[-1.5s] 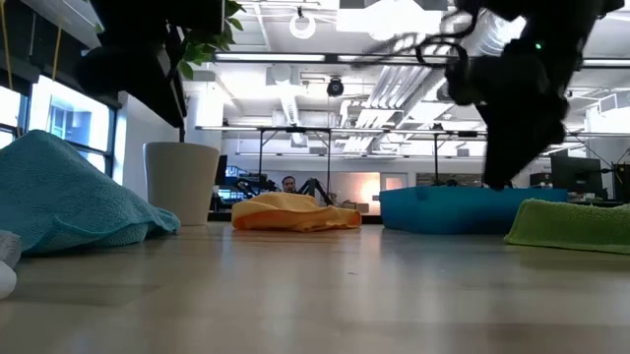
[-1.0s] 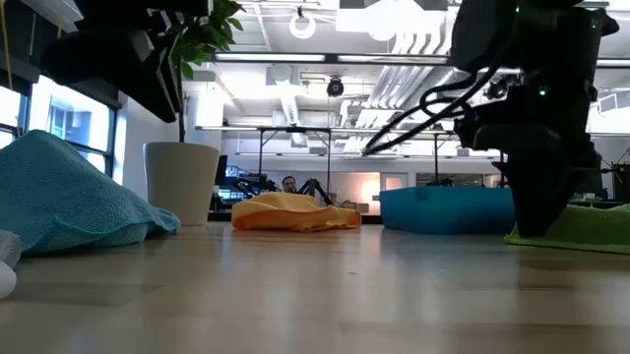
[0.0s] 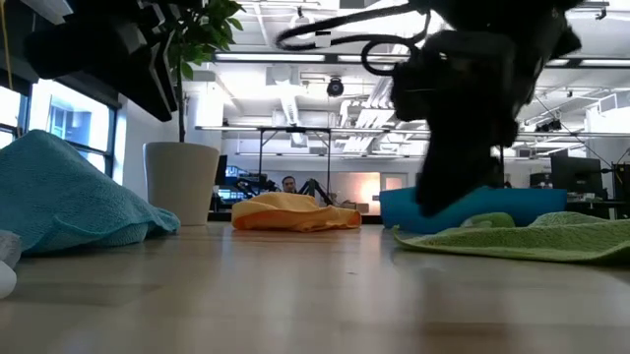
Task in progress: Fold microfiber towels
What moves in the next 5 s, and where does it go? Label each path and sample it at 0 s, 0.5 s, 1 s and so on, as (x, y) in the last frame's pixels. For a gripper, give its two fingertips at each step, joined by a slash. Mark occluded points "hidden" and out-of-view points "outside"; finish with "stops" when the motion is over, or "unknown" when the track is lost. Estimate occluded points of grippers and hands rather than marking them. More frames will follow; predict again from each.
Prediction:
green microfiber towel: (541, 239) (536, 240) (532, 241) (527, 242) (527, 242) (500, 244) (482, 246) (482, 246) (440, 242) (387, 238) (366, 236)
robot's left gripper: (172, 100)/(168, 108) (174, 99)/(170, 106) (174, 99)/(170, 107) (173, 100)/(168, 108) (173, 100)/(169, 107) (172, 101)/(168, 108) (171, 102)/(166, 110) (181, 102)/(176, 109) (177, 105)/(171, 111) (167, 100)/(160, 106) (176, 87)/(168, 89)
robot's right gripper: (420, 203)/(425, 214) (521, 236)/(526, 233) (424, 232)/(431, 236) (435, 195)/(438, 197) (526, 230)/(527, 228) (414, 247)/(417, 247) (350, 208)/(353, 208) (460, 218)/(465, 217) (411, 262)/(417, 260) (303, 229)/(314, 231) (377, 216)/(382, 216)

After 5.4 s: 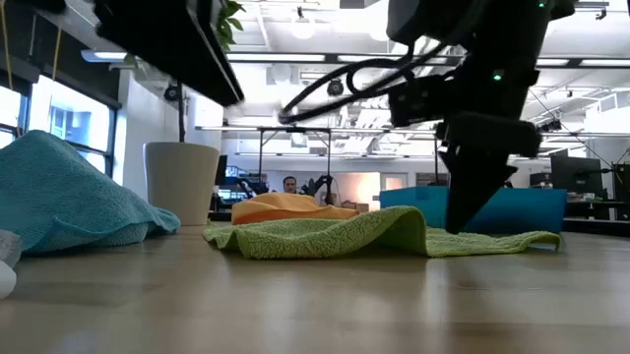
green microfiber towel: (366, 236) (364, 236) (360, 236) (354, 239) (343, 242) (340, 244) (340, 244) (340, 244) (348, 245) (320, 237) (326, 214)
robot's left gripper: (242, 93)/(236, 95) (261, 196)/(257, 205) (257, 217)/(254, 230) (197, 236)/(188, 248) (162, 227)/(138, 233) (171, 220)/(149, 226) (182, 215)/(162, 221) (190, 212)/(172, 218) (210, 177)/(191, 181) (309, 94)/(305, 90) (315, 80)/(320, 76)
robot's right gripper: (447, 230)/(447, 226) (436, 256)/(438, 250) (427, 255)/(431, 250) (439, 258)/(442, 252) (426, 250)/(429, 244) (490, 217)/(483, 209) (551, 251)/(536, 238) (515, 247)/(511, 241) (548, 243)/(548, 243) (454, 168)/(454, 168) (410, 96)/(410, 96)

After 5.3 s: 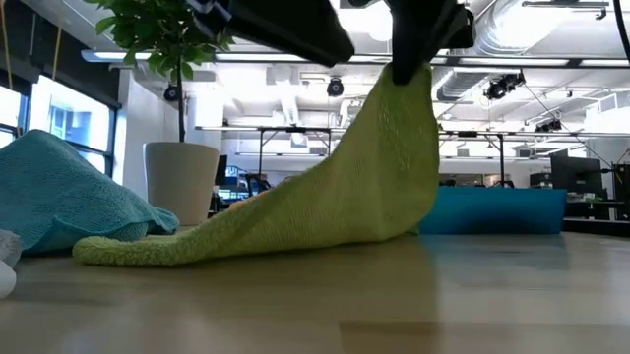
green microfiber towel: (330, 200) (330, 199) (329, 197) (324, 191) (316, 185) (333, 191) (333, 193) (332, 191) (331, 189) (330, 187) (325, 190)
robot's left gripper: (341, 46)/(353, 41) (372, 62)/(384, 58) (346, 138)/(356, 142) (237, 170)/(236, 181) (175, 162)/(172, 175) (112, 182)/(96, 197) (245, 103)/(239, 108) (336, 106)/(344, 118) (346, 148)/(354, 166) (235, 176)/(229, 205) (177, 164)/(160, 196)
robot's right gripper: (400, 85)/(400, 85) (403, 85)/(403, 85) (409, 84)/(409, 84) (409, 85)/(409, 85) (408, 85)/(408, 85) (434, 96)/(434, 96) (429, 97)/(429, 97) (428, 95)/(428, 95) (433, 94)/(433, 94) stops

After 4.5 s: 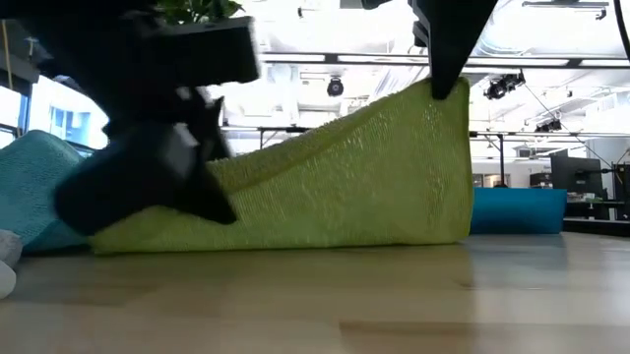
green microfiber towel: (330, 187) (325, 190) (321, 193) (307, 207) (296, 221) (300, 225) (300, 224) (300, 223) (300, 222) (303, 222) (309, 221)
gray towel with white tag: (7, 260) (7, 260) (7, 260) (7, 260) (14, 259) (41, 259) hidden hidden hidden hidden hidden
robot's left gripper: (235, 176)/(229, 205) (177, 164)/(160, 196) (166, 110)/(147, 141) (113, 127)/(72, 160) (118, 197)/(50, 241) (148, 218)/(99, 254) outside (61, 136)/outside (120, 207)/(69, 234) (120, 241)/(80, 264) (76, 250)/(74, 251)
robot's right gripper: (439, 98)/(439, 98) (437, 98)/(437, 98) (423, 106)/(423, 106) (413, 138)/(413, 138) (407, 174)/(407, 174) (395, 175)/(395, 175) (403, 176)/(403, 176) stops

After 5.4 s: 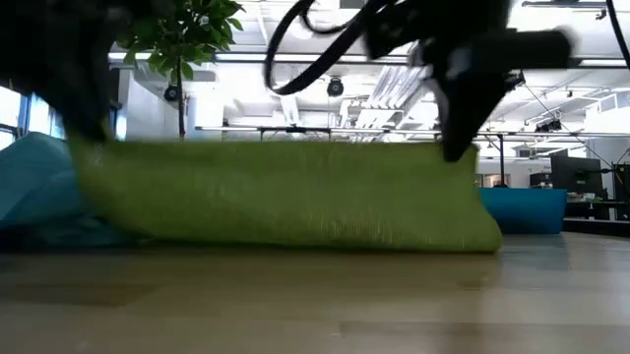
green microfiber towel: (287, 195) (310, 161) (312, 136) (316, 142) (305, 165) (290, 191) (286, 214) (298, 228) (302, 224) (300, 227) (297, 230)
robot's left gripper: (108, 123)/(107, 123) (213, 39)/(213, 39) (255, 9)/(255, 9) (245, 20)/(245, 20) (201, 87)/(201, 87) (158, 101)/(158, 101) (118, 17)/(118, 17) (190, 182)/(190, 182) (191, 191)/(191, 192) stops
robot's right gripper: (453, 155)/(453, 155) (448, 102)/(448, 102) (422, 64)/(422, 63) (415, 59)/(415, 59) (432, 116)/(432, 116) (454, 186)/(454, 186) (549, 181)/(549, 181) (442, 195)/(442, 195) (410, 198)/(410, 198) (401, 198)/(400, 197) (401, 212)/(396, 212)

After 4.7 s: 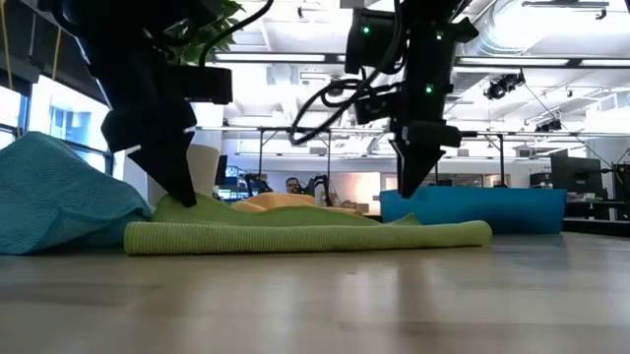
green microfiber towel: (297, 230) (297, 230) (328, 234) (390, 234) (394, 234) (394, 234) (394, 234) (393, 234) (398, 233) (427, 223) (441, 211)
robot's left gripper: (191, 194)/(191, 194) (193, 193)/(194, 194) (207, 179)/(203, 182) (221, 175)/(216, 176) (236, 175)/(229, 179) (240, 236)/(233, 245) (235, 235)/(229, 244) (235, 236)/(230, 244) (236, 215)/(233, 221) (207, 189)/(202, 194) (190, 188)/(182, 194)
robot's right gripper: (405, 197)/(403, 193) (409, 233)/(403, 231) (437, 248)/(430, 244) (460, 208)/(458, 208) (495, 245)/(505, 246) (489, 207)/(500, 209) (491, 238)/(505, 241) (481, 240)/(491, 244) (482, 240)/(483, 240) (503, 197)/(503, 197) (452, 180)/(452, 180)

